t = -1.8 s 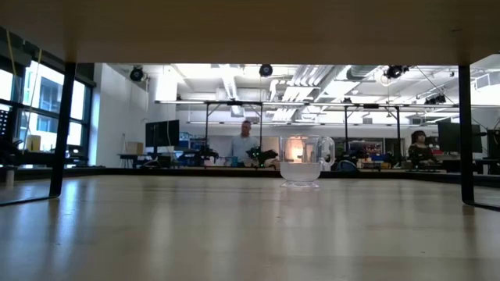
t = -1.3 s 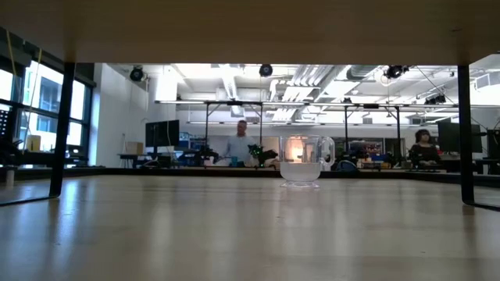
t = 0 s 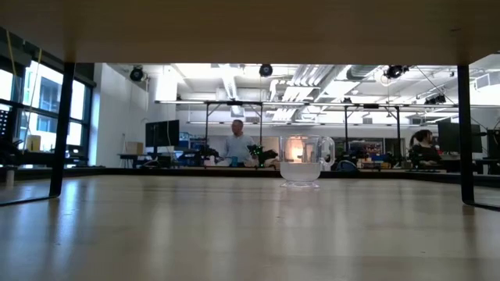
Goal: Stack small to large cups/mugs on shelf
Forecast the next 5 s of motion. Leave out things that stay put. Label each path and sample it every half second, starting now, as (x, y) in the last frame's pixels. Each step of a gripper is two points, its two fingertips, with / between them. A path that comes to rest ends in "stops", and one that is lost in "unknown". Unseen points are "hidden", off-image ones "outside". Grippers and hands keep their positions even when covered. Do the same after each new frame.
black robot gripper: outside outside outside outside (348, 106)/(342, 101) (345, 116)/(339, 108) (344, 120)/(338, 112) (338, 131)/(332, 124) (333, 139)/(327, 133) (331, 149)/(325, 144) (329, 150)/(324, 146)

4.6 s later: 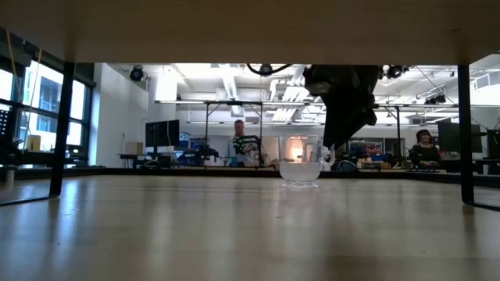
clear glass mug: (303, 160) (301, 158) (301, 150) (309, 122) (318, 93) (324, 70) hidden hidden hidden hidden hidden

